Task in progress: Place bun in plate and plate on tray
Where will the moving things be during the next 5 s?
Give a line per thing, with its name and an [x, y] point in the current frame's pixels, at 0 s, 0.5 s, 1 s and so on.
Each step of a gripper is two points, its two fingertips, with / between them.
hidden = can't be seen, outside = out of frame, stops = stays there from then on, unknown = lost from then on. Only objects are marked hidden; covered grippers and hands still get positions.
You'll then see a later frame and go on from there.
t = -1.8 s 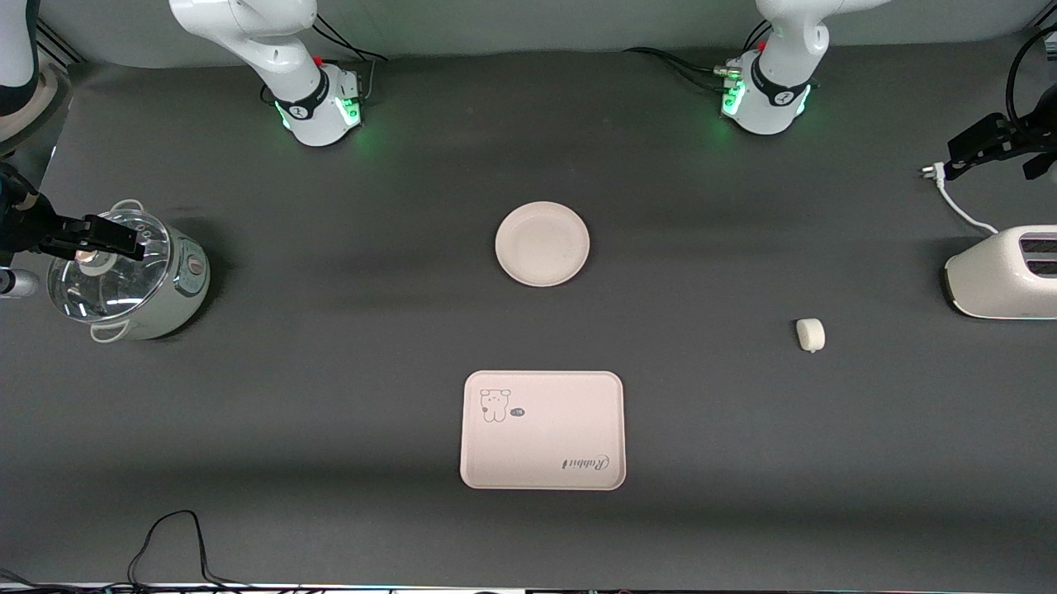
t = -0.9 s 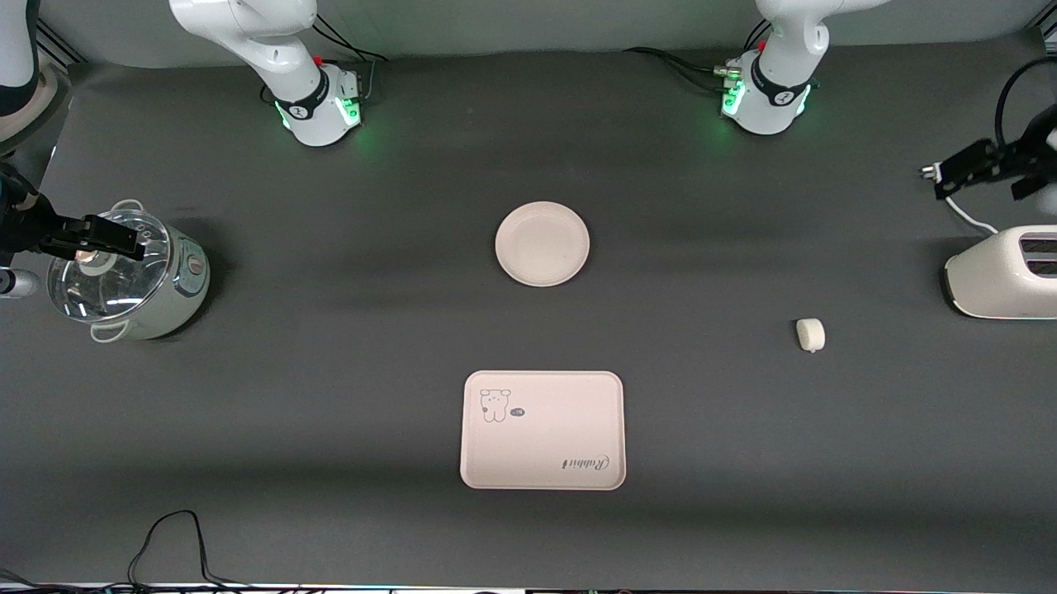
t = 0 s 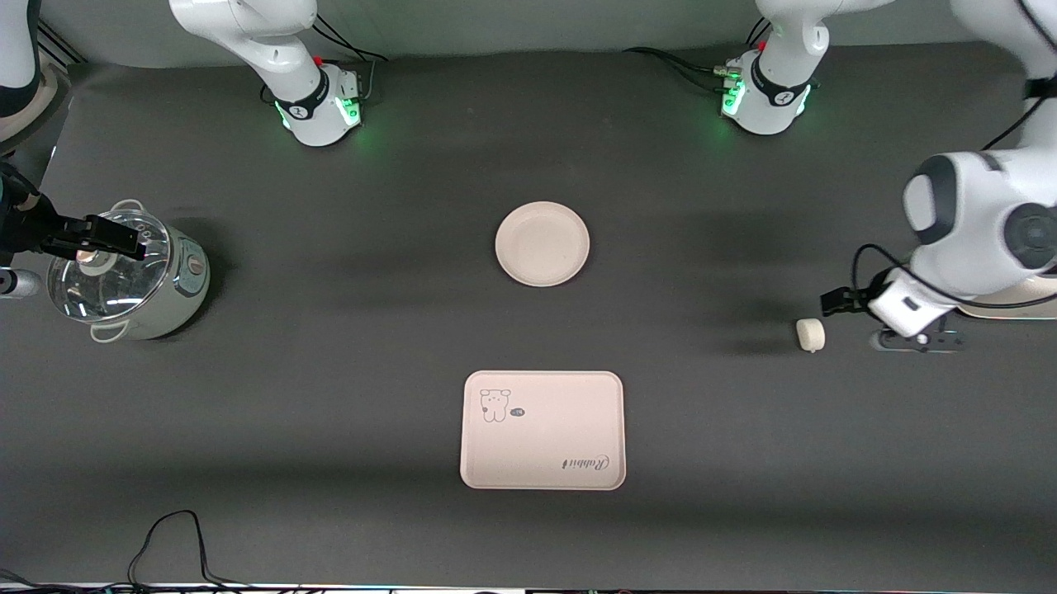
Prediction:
small white bun: [811, 335] [811, 335] [811, 335] [814, 328] [819, 318] [824, 308] [775, 274] [685, 244] [590, 234] [553, 233] hidden
robot's left gripper: [826, 312]/[877, 313] [795, 319]/[839, 319] [793, 325]/[827, 326] [810, 331]/[816, 331] [821, 332]/[825, 332] [824, 311]/[827, 311] [797, 256]/[801, 255] [682, 227]/[686, 226] [573, 218]/[577, 217] [541, 228]/[544, 228] [537, 244]/[546, 242]

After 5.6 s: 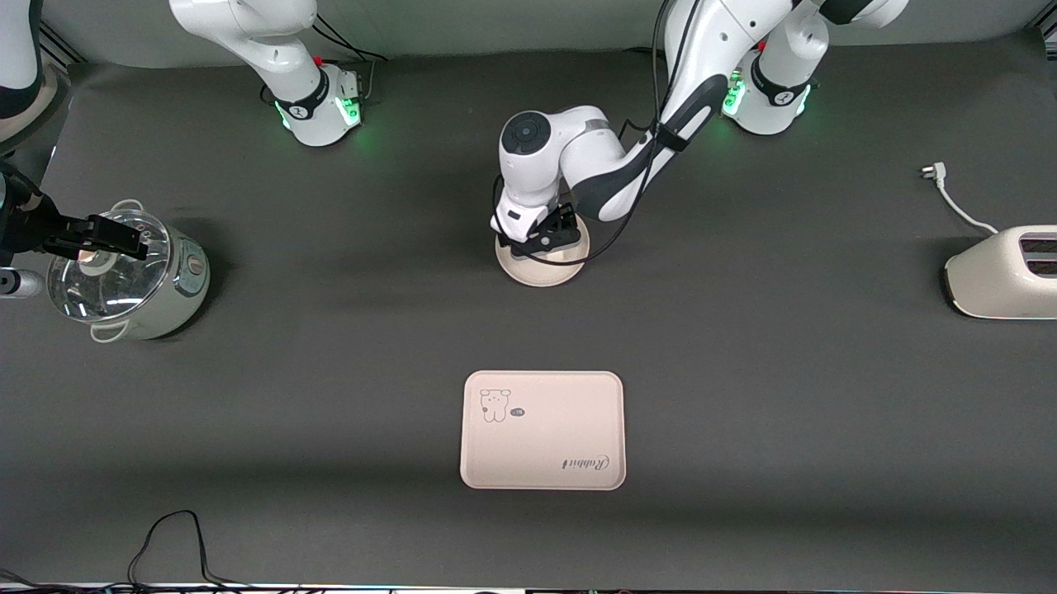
robot's left gripper: [517, 247]/[558, 237] [532, 251]/[576, 235] [632, 274]/[687, 255] [829, 288]/[892, 275] [919, 264]/[988, 266] [924, 254]/[994, 253] [925, 267]/[993, 260] [924, 267]/[993, 262] [928, 271]/[998, 266] stops
robot's right gripper: [81, 253]/[143, 253] [95, 249]/[155, 248] [162, 228]/[220, 224] [291, 188]/[348, 184] [419, 144]/[473, 138] [459, 150]/[510, 141] [469, 203]/[514, 197] [479, 233]/[519, 228] [477, 243]/[516, 240] [488, 246]/[510, 244] [497, 247]/[504, 247]

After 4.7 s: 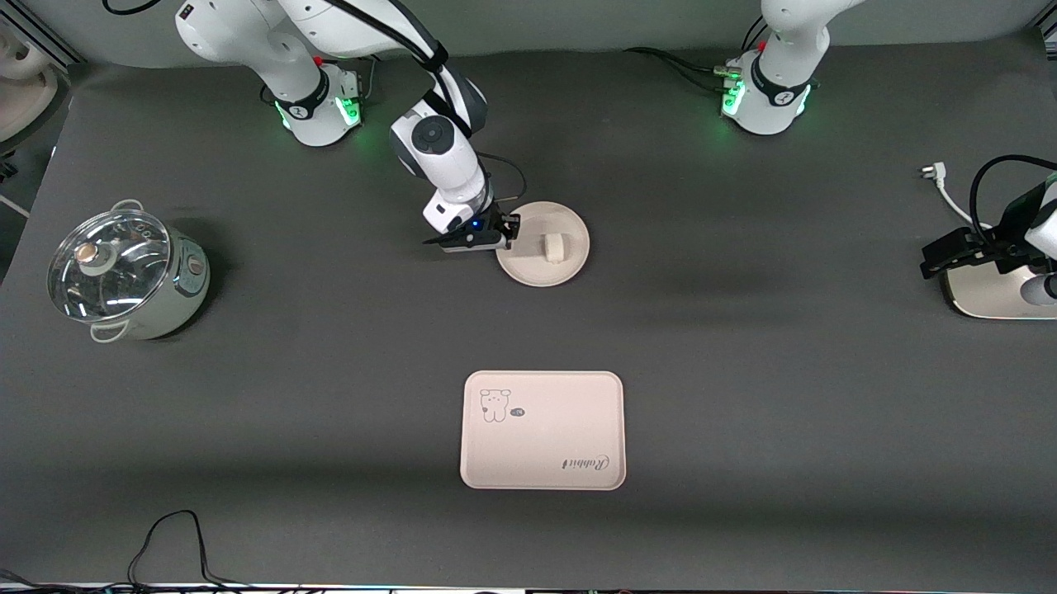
small white bun: [553, 248] [557, 247] [562, 241] [567, 235] [568, 232] [569, 290] [572, 382] [571, 429] [563, 436] stops
round white plate: [542, 244] [545, 244] [550, 237] [554, 230] [555, 228] [554, 285] [558, 377] [556, 425] [550, 431] stops
robot's right gripper: [492, 247]/[508, 246] [499, 248]/[503, 247] [503, 248]/[505, 248] [506, 244]/[508, 244] [499, 230]/[501, 230] [501, 286]/[502, 286] [501, 379]/[503, 379] [501, 425]/[503, 425] [498, 426]/[500, 426] [490, 428]/[513, 429] [420, 373]/[470, 373]

